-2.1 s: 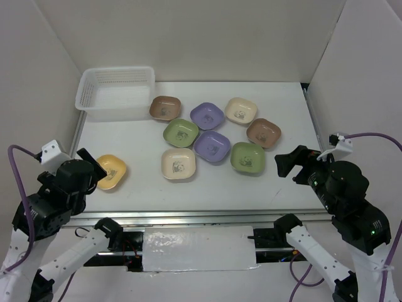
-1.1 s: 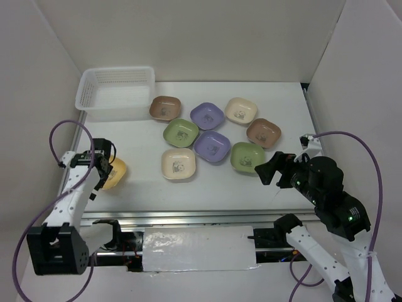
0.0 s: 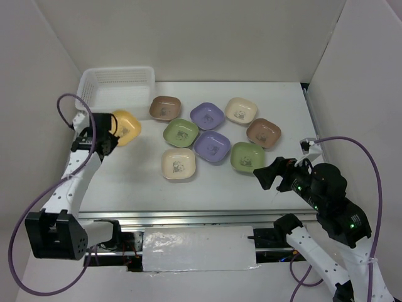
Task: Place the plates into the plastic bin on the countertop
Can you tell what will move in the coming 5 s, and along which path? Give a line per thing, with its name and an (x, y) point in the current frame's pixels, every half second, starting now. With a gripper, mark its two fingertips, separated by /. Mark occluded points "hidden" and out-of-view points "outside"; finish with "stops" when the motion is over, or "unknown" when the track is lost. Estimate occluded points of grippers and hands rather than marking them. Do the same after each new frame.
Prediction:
yellow plate: (124, 128) (119, 79) (125, 89) (124, 96) (124, 96) (124, 96) (124, 96) (124, 96) (124, 96) (125, 96) hidden
cream plate: (178, 164) (178, 164) (178, 164) (178, 164) (178, 164) (176, 162) (155, 137) (124, 88) (118, 78) (128, 91) (128, 94)
robot's left gripper: (110, 143)/(110, 143) (114, 86)/(114, 86) (112, 98)/(117, 93) (120, 78)/(137, 65) (150, 156)/(171, 154) (152, 173)/(168, 171) (143, 164)/(143, 164) (103, 93)/(103, 93) (104, 92)/(104, 92) (109, 98)/(117, 92) (101, 73)/(119, 62)
robot's right gripper: (254, 168)/(274, 167) (251, 168)/(271, 167) (250, 169)/(270, 168) (249, 169)/(269, 168) (250, 171)/(270, 169) (249, 173)/(268, 171) (248, 172)/(267, 171) (238, 168)/(256, 167) (229, 172)/(246, 169) (226, 174)/(243, 170) (222, 173)/(240, 170)

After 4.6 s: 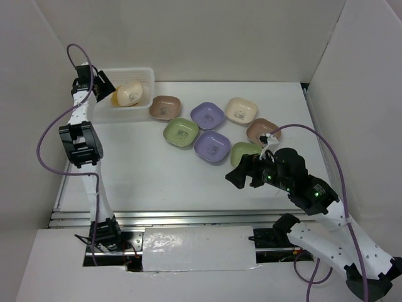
green plate: (181, 133) (181, 133) (181, 133) (179, 140) (150, 117) (124, 88) hidden hidden (126, 95) stops
purple plate: (212, 146) (212, 146) (212, 146) (212, 146) (212, 146) (212, 146) (212, 146) (212, 146) (212, 146) (205, 143) (170, 113)
robot's left gripper: (103, 97)/(115, 89) (120, 78)/(139, 68) (152, 137)/(171, 133) (164, 136)/(164, 136) (143, 130)/(143, 129) (105, 90)/(106, 90) (105, 102)/(116, 88) (156, 94)/(176, 85) (183, 146)/(203, 148) (194, 148)/(194, 148) (144, 106)/(144, 106)
robot's right gripper: (225, 174)/(243, 171) (222, 172)/(240, 169) (230, 170)/(248, 168) (230, 172)/(248, 169) (226, 172)/(243, 169) (222, 170)/(240, 167) (221, 170)/(240, 167) (225, 166)/(244, 164) (237, 166)/(254, 165) (237, 167)/(254, 166) (231, 165)/(248, 164)

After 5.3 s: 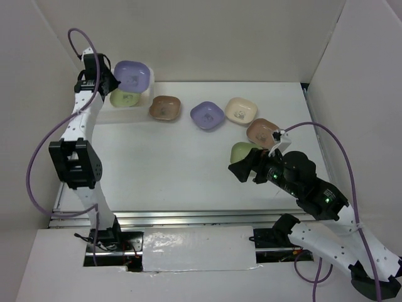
purple plate: (132, 77) (115, 75) (119, 83) (124, 92) (125, 94) (125, 94) (125, 94) (125, 94) hidden hidden hidden
green plate: (247, 157) (247, 157) (247, 157) (247, 157) (247, 157) (219, 142) (151, 89) (122, 83) (124, 92) stops
robot's left gripper: (115, 84)/(115, 84) (99, 82)/(101, 81) (98, 82)/(114, 70) (194, 133)/(214, 132) (220, 154)/(238, 156) (210, 157)/(210, 157) (135, 90)/(135, 90) (106, 85)/(106, 85) (105, 91)/(121, 81) (161, 126)/(182, 122) (160, 152)/(182, 151)
robot's right gripper: (228, 164)/(246, 163) (222, 166)/(241, 163) (221, 163)/(241, 160) (246, 154)/(266, 158) (250, 156)/(269, 160) (250, 157)/(269, 161) (238, 161)/(257, 162) (227, 167)/(245, 167) (223, 158)/(243, 159) (260, 124)/(277, 137) (270, 145)/(274, 149)

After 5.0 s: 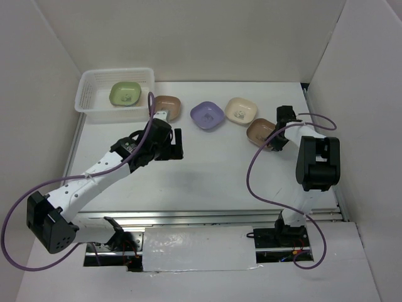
brown plate: (263, 133) (256, 145) (212, 146) (203, 135) (150, 88) (124, 82) (123, 94) stops
cream plate: (241, 111) (241, 111) (241, 111) (241, 111) (241, 111) (241, 111) (241, 111) (241, 111) (242, 114) (231, 126) (193, 109)
robot's left gripper: (160, 152)/(182, 151) (170, 144)/(192, 144) (188, 145)/(207, 147) (185, 136)/(185, 136) (127, 76)/(127, 76) (110, 90)/(111, 90) (100, 93)/(117, 84) (130, 100)/(150, 91) (150, 122)/(172, 118) (197, 117)/(217, 119) (211, 124)/(212, 124)
robot's right gripper: (270, 145)/(274, 149) (269, 157)/(269, 157) (229, 156)/(229, 156) (219, 148)/(240, 157) (234, 152)/(253, 161) (219, 155)/(238, 161) (232, 137)/(249, 146) (245, 112)/(259, 123) (255, 125)/(255, 125) (246, 136)/(246, 136) (241, 138)/(241, 138)

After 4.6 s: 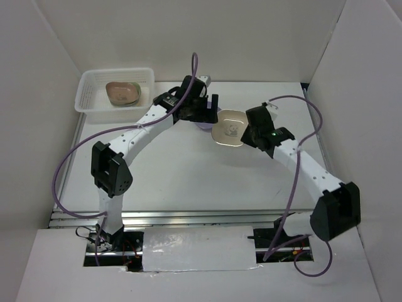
cream plate: (230, 128) (186, 106) (143, 84) (120, 82) (122, 89) (122, 92) stops
purple plate: (207, 116) (207, 116) (207, 116) (207, 116) (207, 116) (207, 116) (207, 116) (206, 115) (200, 110) stops
robot's left gripper: (197, 118)/(217, 120) (211, 123)/(211, 123) (134, 87)/(134, 87) (105, 85)/(105, 85) (104, 91)/(108, 90) (102, 77)/(122, 70) (122, 100)/(140, 92) (146, 117)/(169, 111) (148, 126)/(170, 121) (149, 135)/(171, 132) (150, 136)/(172, 133)
robot's right gripper: (246, 138)/(246, 138) (241, 138)/(241, 138) (239, 143)/(257, 153) (237, 151)/(254, 159) (236, 152)/(253, 158) (231, 151)/(249, 157) (223, 133)/(239, 142) (212, 110)/(223, 119) (214, 117)/(225, 126) (206, 108)/(217, 117) (210, 119)/(211, 119)

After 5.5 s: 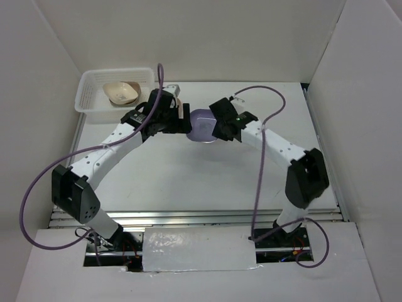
purple plate: (204, 126) (193, 118) (153, 94) (119, 83) (125, 87) (124, 90) stops
brown plate: (165, 108) (165, 108) (165, 108) (165, 108) (165, 108) (165, 108) (165, 108) (165, 108) (168, 107) (184, 106) (138, 68)
robot's left gripper: (170, 127)/(191, 127) (189, 133)/(189, 133) (117, 86)/(117, 86) (104, 96)/(104, 96) (115, 98)/(119, 95) (103, 89)/(117, 75) (130, 80)/(148, 72) (179, 103)/(198, 104) (172, 114)/(187, 114) (194, 111)/(194, 111) (161, 62)/(161, 62)
robot's right gripper: (220, 134)/(220, 134) (220, 139)/(221, 139) (227, 138)/(246, 147) (226, 154)/(244, 161) (227, 152)/(246, 158) (225, 154)/(244, 160) (223, 155)/(242, 161) (229, 154)/(248, 160) (231, 158)/(250, 164) stops

